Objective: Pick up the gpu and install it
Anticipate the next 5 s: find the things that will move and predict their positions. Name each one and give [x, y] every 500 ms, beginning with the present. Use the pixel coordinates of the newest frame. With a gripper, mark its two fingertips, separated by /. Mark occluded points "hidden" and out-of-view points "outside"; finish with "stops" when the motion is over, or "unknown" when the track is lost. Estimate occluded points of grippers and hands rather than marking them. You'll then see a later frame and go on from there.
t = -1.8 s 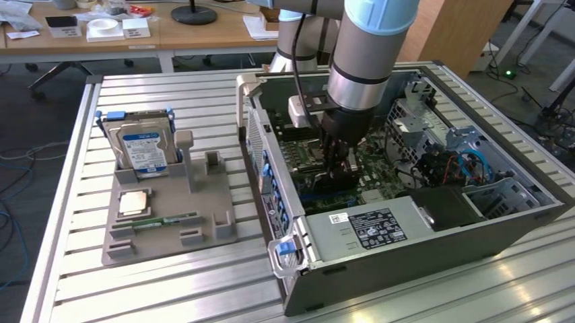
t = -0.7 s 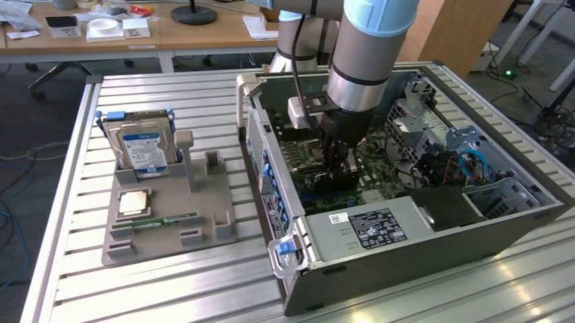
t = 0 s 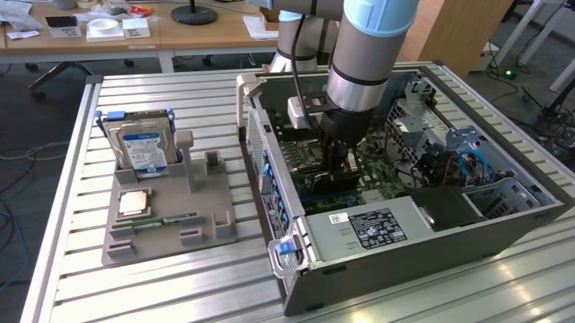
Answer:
gripper: [326, 172]/[331, 185] [327, 168]/[333, 181] [329, 160]/[335, 173] [331, 153]/[337, 166] [333, 146]/[340, 159] [335, 141]/[341, 154] [335, 141]/[341, 154] [335, 141]/[341, 154] [335, 142]/[341, 153] [337, 146]/[339, 150] [338, 148]/[338, 148]

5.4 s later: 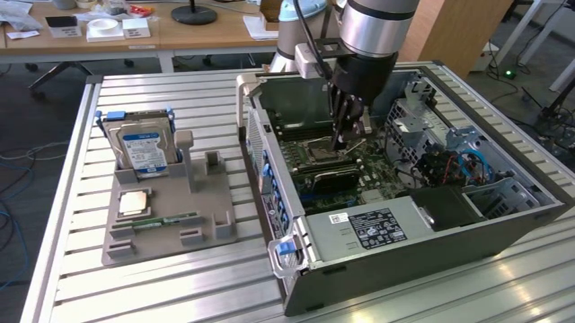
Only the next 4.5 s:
gripper: [338, 148]/[338, 148] [337, 151]/[337, 151] [336, 155]/[336, 155] [335, 157]/[335, 158] [334, 157]/[334, 157] [333, 157]/[333, 157] [331, 160]/[331, 160] [330, 163]/[330, 163] stops

